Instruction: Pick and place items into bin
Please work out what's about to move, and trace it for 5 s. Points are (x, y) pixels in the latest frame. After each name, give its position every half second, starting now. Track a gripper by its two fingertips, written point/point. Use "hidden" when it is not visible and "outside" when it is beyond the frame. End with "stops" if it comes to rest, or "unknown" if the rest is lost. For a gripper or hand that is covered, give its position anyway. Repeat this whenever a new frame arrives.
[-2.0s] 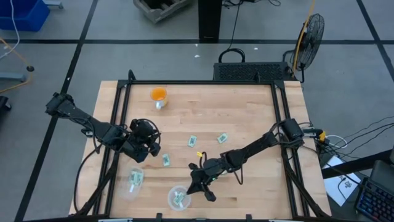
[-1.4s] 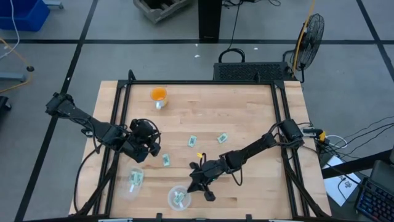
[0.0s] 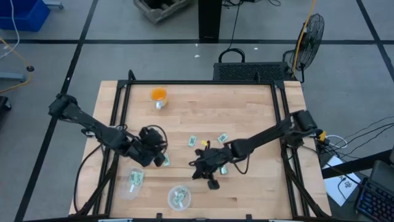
robot's left gripper: (166, 142)/(168, 145) (166, 151)/(167, 154) (166, 151)/(167, 155) (168, 152)/(169, 156) (167, 153)/(168, 157) (166, 155)/(167, 156) (170, 155)/(170, 155) (151, 170)/(151, 170) (129, 185)/(129, 185) (126, 178)/(126, 178) (127, 179)/(128, 182)
robot's right gripper: (193, 178)/(193, 178) (208, 159)/(208, 156) (210, 160)/(211, 156) stops

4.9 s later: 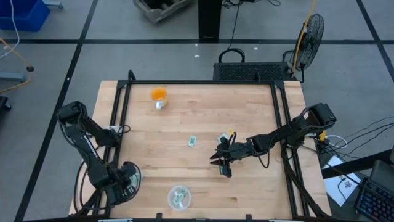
small green packet: (222, 138) (222, 138) hidden hidden hidden hidden hidden (222, 138) (221, 137) (209, 164) (193, 192)
robot's left gripper: (127, 179)/(128, 181) (130, 178)/(131, 179) (144, 171)/(145, 171) (161, 148)/(162, 149) (163, 142)/(166, 145) (164, 140)/(166, 143) (164, 140)/(166, 143) (164, 140)/(166, 143) (164, 140)/(166, 143) (164, 140)/(166, 143) (165, 136)/(167, 139)
robot's right gripper: (210, 162)/(210, 159) (209, 162)/(209, 158) (210, 151)/(211, 147) (215, 140)/(216, 137) (218, 138)/(219, 135) (215, 142)/(217, 139) (217, 141)/(218, 137) (216, 141)/(218, 138) (216, 141)/(216, 141) (207, 164)/(207, 164) (194, 199)/(194, 199)

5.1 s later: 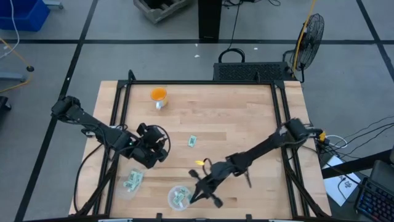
small green packet: (190, 197) (182, 199) (180, 198) (179, 197) stops
robot's left gripper: (165, 135)/(167, 138) (165, 135)/(167, 138) (165, 135)/(167, 138) (165, 136)/(167, 139) (178, 139)/(180, 142) (191, 136)/(193, 139) (194, 135)/(196, 138) (193, 135)/(195, 138) (193, 134)/(194, 135) (195, 134)/(198, 138) (195, 135)/(195, 136)
robot's right gripper: (190, 202)/(190, 202) (183, 204)/(183, 204) (183, 202)/(181, 198) (194, 187)/(192, 183) (217, 170)/(217, 165) (223, 160)/(223, 156) (221, 148)/(221, 144) (221, 144)/(221, 139) stops

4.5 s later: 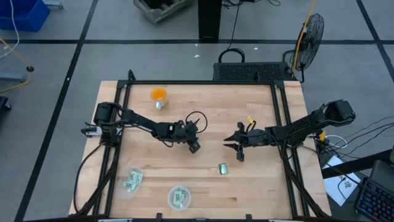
robot's left gripper: (195, 134)/(198, 138) (195, 135)/(195, 136) (195, 133)/(195, 133) (173, 158)/(173, 158) (146, 182)/(146, 183) (128, 187)/(128, 187) (129, 185)/(131, 187) (131, 181)/(134, 184) (150, 154)/(153, 158) (154, 141)/(156, 145) (156, 143)/(158, 146)
robot's right gripper: (223, 144)/(223, 140) (223, 144)/(223, 140) (223, 144)/(224, 140) (224, 149)/(224, 146) (226, 149)/(226, 146) (226, 149)/(226, 145) (226, 148)/(226, 145) (226, 151)/(226, 147) (227, 163)/(226, 160) (220, 169)/(218, 161) (220, 174)/(218, 165)

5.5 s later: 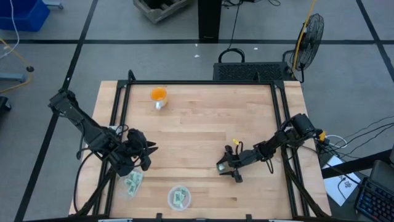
dark-edged green packet: (221, 166) (221, 166) (216, 154) (217, 155) (217, 156) (217, 157) (215, 156) (213, 157) (207, 165) (194, 183) (182, 197)
robot's right gripper: (219, 173)/(217, 163) (217, 168)/(216, 164) (207, 164)/(206, 164) (209, 164)/(208, 161) (219, 159)/(218, 151) (214, 162)/(212, 152) (212, 159)/(212, 149) (212, 157)/(212, 151) (203, 167)/(200, 161) (187, 191)/(182, 185) (181, 204)/(176, 198)

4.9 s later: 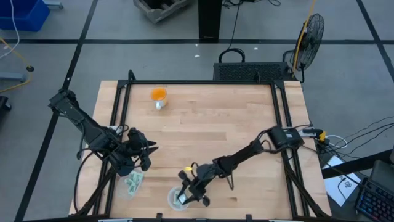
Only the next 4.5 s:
robot's left gripper: (157, 143)/(159, 147) (157, 143)/(159, 147) (157, 143)/(159, 147) (156, 142)/(158, 146) (144, 127)/(146, 131) (160, 142)/(159, 147) (150, 130)/(150, 134) (148, 130)/(147, 135) (151, 125)/(151, 129) (155, 124)/(155, 128)
robot's right gripper: (182, 204)/(177, 198) (180, 199)/(175, 192) (181, 203)/(173, 193) (208, 166)/(204, 155) (250, 149)/(246, 139) (252, 146)/(249, 137) (249, 143)/(248, 134) (249, 143)/(248, 134) (249, 139)/(248, 130) (248, 139)/(248, 130)

